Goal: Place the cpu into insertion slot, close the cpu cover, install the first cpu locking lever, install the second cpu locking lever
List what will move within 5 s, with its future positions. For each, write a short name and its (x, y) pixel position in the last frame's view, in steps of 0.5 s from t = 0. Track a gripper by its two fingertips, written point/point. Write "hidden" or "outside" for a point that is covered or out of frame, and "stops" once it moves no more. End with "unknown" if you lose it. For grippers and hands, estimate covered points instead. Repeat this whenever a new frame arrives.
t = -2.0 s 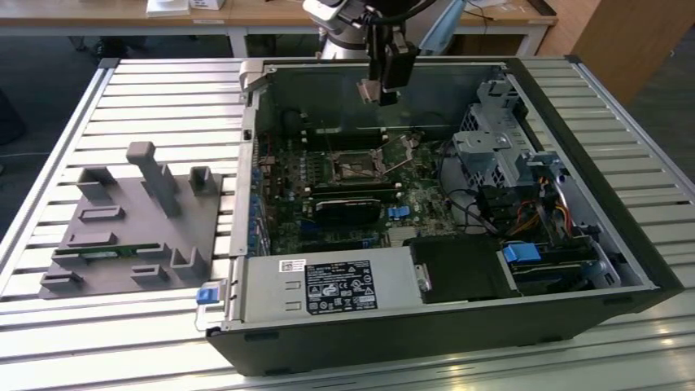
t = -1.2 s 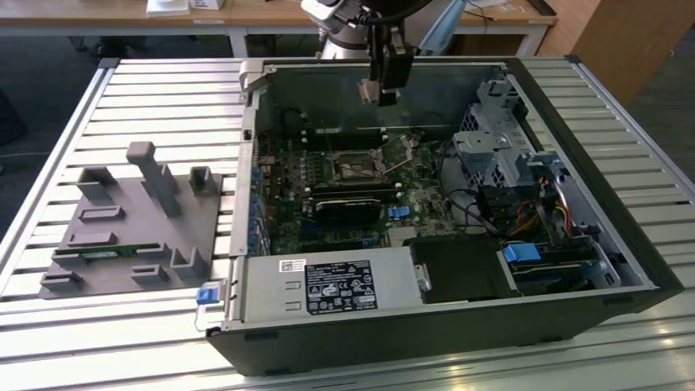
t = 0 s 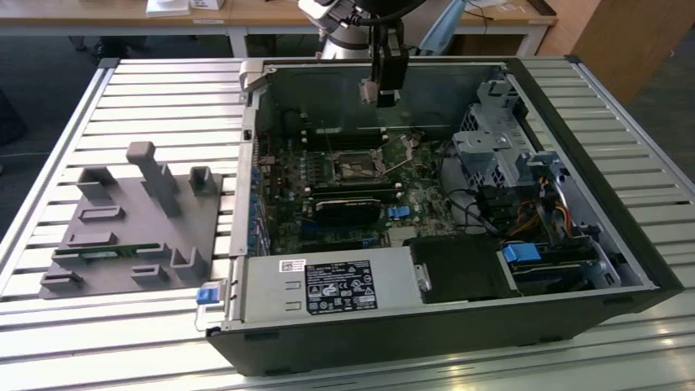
silver CPU chip: (378, 91) (378, 91) (378, 91) (378, 91) (378, 92) (377, 94) (375, 99) (374, 104) (374, 108) (373, 113) (372, 117)
gripper: (384, 114)/(379, 93) (383, 114)/(380, 93) (383, 115)/(380, 94) (383, 115)/(380, 94) (382, 115)/(381, 94) (381, 116)/(379, 95) (378, 120)/(376, 99) (378, 125)/(374, 104) (378, 128)/(373, 108) (377, 133)/(373, 112) (377, 137)/(372, 116)

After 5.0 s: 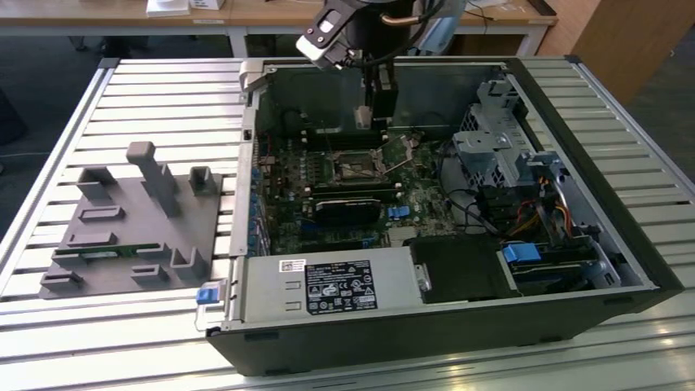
silver CPU chip: (372, 117) (372, 120) (371, 123) (371, 127) (369, 130) (368, 133) (366, 136) (365, 139) (364, 142) (362, 145) (361, 148)
gripper: (377, 137)/(372, 116) (376, 139)/(372, 119) (376, 143)/(371, 122) (375, 146)/(371, 125) (375, 149)/(371, 128) (374, 152)/(370, 132) (373, 155)/(369, 135) (371, 157)/(367, 137) (368, 159)/(364, 139) (366, 162)/(361, 142) (365, 165)/(360, 145)

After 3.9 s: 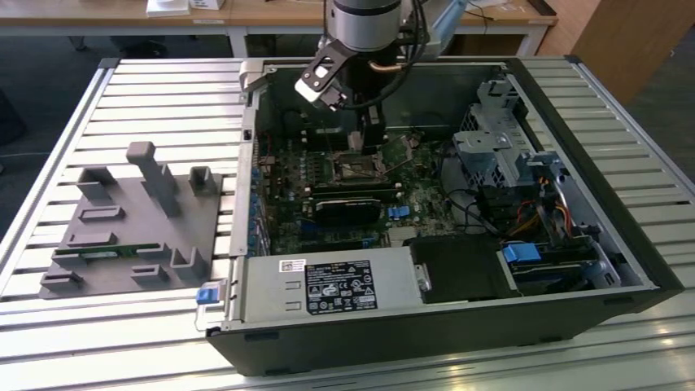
silver CPU chip: (364, 141) (363, 144) (361, 147) (360, 150) (359, 153) (357, 157) (357, 159) (357, 161) stops
gripper: (368, 159)/(364, 139) (366, 161)/(362, 141) (365, 164)/(360, 144) (364, 167)/(359, 148) (363, 169)/(358, 150) (360, 172)/(356, 153) (359, 175)/(355, 156) (359, 177)/(356, 157) stops

